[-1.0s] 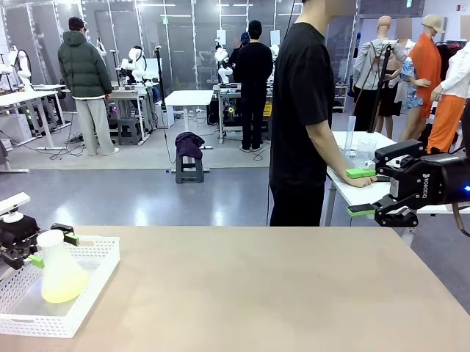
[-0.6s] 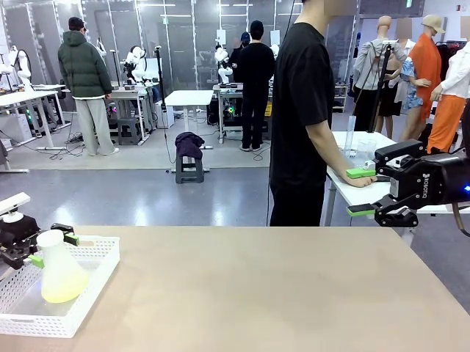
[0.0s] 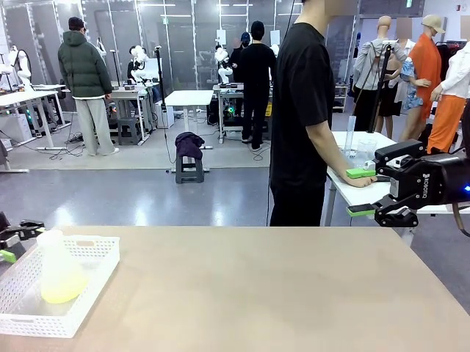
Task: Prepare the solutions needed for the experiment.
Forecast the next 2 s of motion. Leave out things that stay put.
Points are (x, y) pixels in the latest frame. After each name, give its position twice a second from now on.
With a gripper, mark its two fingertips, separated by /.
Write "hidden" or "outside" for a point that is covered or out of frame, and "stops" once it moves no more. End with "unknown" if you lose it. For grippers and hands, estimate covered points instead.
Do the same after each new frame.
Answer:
robot's left gripper: (15, 262)/(48, 239) outside/(15, 220) outside/(21, 222) outside outside/(14, 236)

